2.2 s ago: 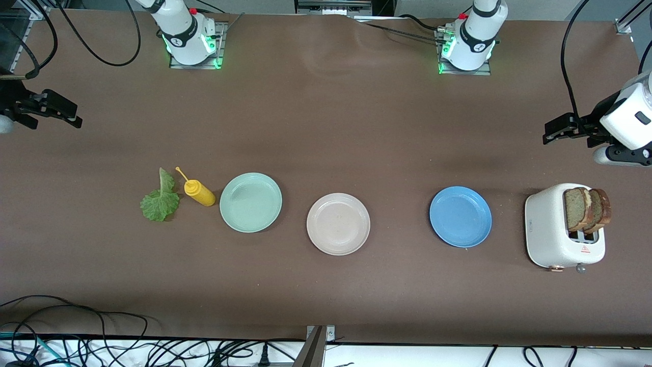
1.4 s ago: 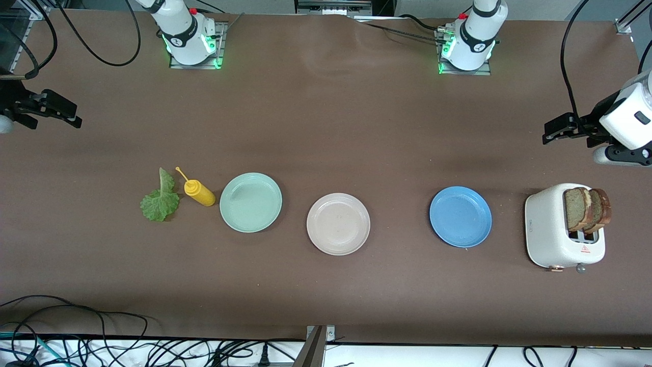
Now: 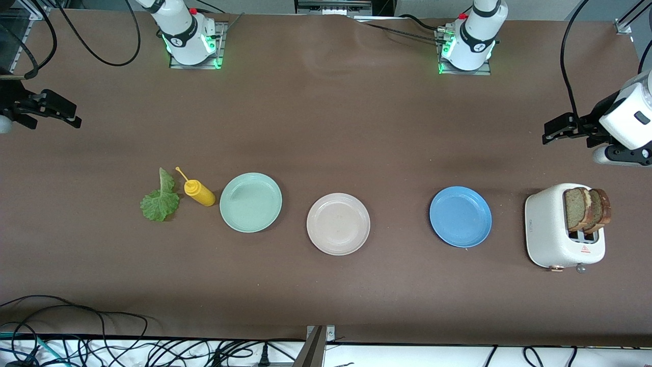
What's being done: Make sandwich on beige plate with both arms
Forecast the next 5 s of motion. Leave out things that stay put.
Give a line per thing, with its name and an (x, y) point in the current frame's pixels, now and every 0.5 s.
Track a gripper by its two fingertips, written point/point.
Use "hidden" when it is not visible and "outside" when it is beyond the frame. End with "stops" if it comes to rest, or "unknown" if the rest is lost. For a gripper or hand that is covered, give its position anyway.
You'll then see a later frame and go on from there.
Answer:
robot's left gripper: (545, 140)/(585, 143) (545, 140)/(586, 143) (548, 140)/(589, 143) (557, 143)/(598, 144) (552, 177)/(588, 177) (552, 198)/(587, 198) (560, 200)/(594, 203) (564, 203)/(598, 206) (560, 206)/(589, 209) (567, 209)/(574, 209) (575, 209)/(581, 210)

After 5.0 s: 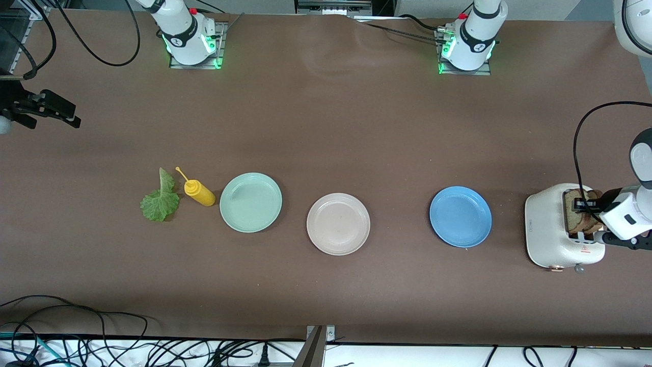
light brown bread slice: (580, 211) (579, 216) (578, 222) (530, 223) (470, 223) (431, 222) (400, 227) (371, 232) (361, 227) (355, 221) (351, 221)
robot's left gripper: (576, 209)/(582, 210) (589, 211)/(594, 212) (595, 218)/(599, 218) (552, 218)/(555, 218) (476, 220)/(478, 220) (439, 219)/(442, 218) (410, 228)/(411, 226) (381, 232)/(383, 231) (372, 222)/(373, 222) (364, 217)/(365, 217) (359, 216)/(360, 215)

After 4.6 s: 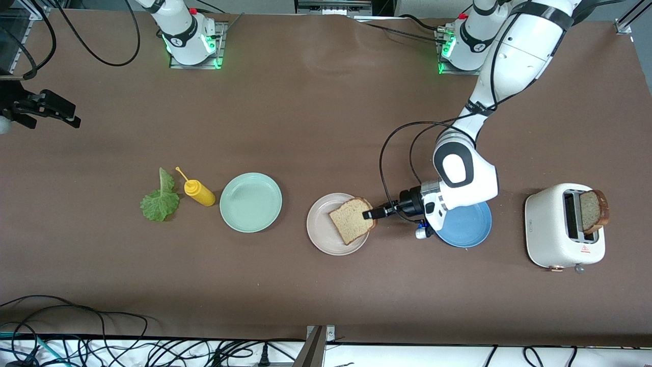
robot's left gripper: (362, 216)/(363, 216) (359, 216)/(360, 215) (361, 223)/(362, 222) (353, 221)/(355, 220) (361, 228)/(370, 222) (371, 234)/(382, 227) (382, 241)/(392, 234) (397, 243)/(411, 234) (420, 231)/(443, 223) (439, 221)/(467, 216) (460, 209)/(490, 205)
robot's right gripper: (36, 125)/(77, 124) (36, 125)/(77, 124) (36, 125)/(77, 124) (36, 125)/(77, 124) (36, 125)/(77, 124) (36, 125)/(77, 124) (36, 125)/(77, 124) (36, 125)/(77, 124) (43, 128)/(83, 126) (53, 139)/(91, 138) (73, 154)/(109, 153)

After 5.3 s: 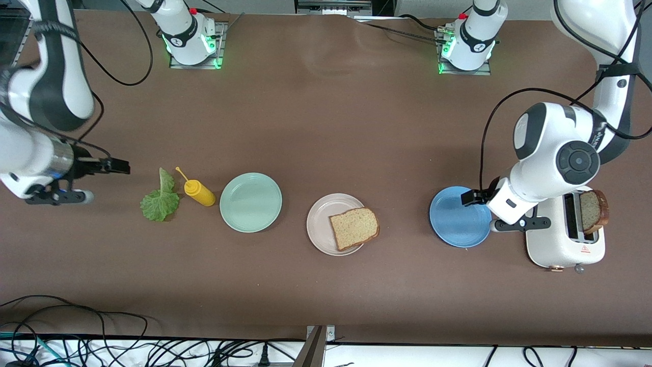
green lettuce leaf: (160, 200) (160, 200) (160, 200) (159, 202) (145, 205) (129, 207) (199, 198) (268, 189) (304, 197) (322, 206) (334, 210)
robot's left gripper: (465, 202)/(497, 201) (481, 186)/(514, 188) (498, 172)/(533, 176) (524, 174)/(561, 177) (552, 181)/(591, 182) (579, 194)/(621, 196) (586, 209)/(627, 211) (597, 213)/(619, 214) (603, 214)/(609, 214) (611, 210)/(615, 210) (615, 208)/(619, 208)
robot's right gripper: (94, 171)/(127, 171) (129, 186)/(158, 185) (145, 181)/(171, 180) (159, 181)/(166, 180) (149, 186)/(150, 186) (133, 182)/(134, 182) (204, 169)/(205, 170) (287, 170)/(288, 171) (329, 188)/(329, 189) (347, 206)/(347, 207) (356, 208)/(355, 214)

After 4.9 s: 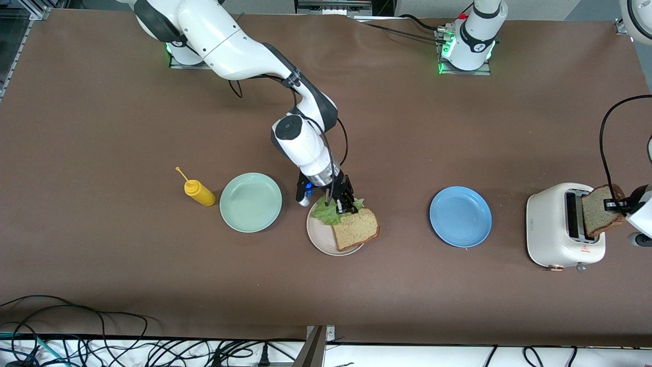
dark-crusted bread slice: (603, 210) (602, 207) (577, 206) (527, 207) (470, 210) (418, 215) (401, 222) (405, 228) (433, 223) (455, 214) (466, 211)
robot's left gripper: (614, 208)/(618, 208) (616, 204)/(620, 204) (592, 202)/(596, 201) (542, 204)/(544, 203) (479, 207)/(480, 206) (437, 213)/(438, 212) (401, 217)/(402, 216) (422, 226)/(423, 224) (451, 220)/(452, 219) (471, 211)/(473, 210) (479, 209)/(482, 208)
robot's right gripper: (355, 209)/(355, 213) (356, 200)/(355, 221) (335, 196)/(339, 224) (285, 195)/(304, 218) (210, 182)/(239, 190) (169, 148)/(200, 146) (128, 162)/(155, 148) (127, 179)/(144, 156) (148, 196)/(159, 169) (170, 200)/(179, 174) (188, 200)/(195, 173)

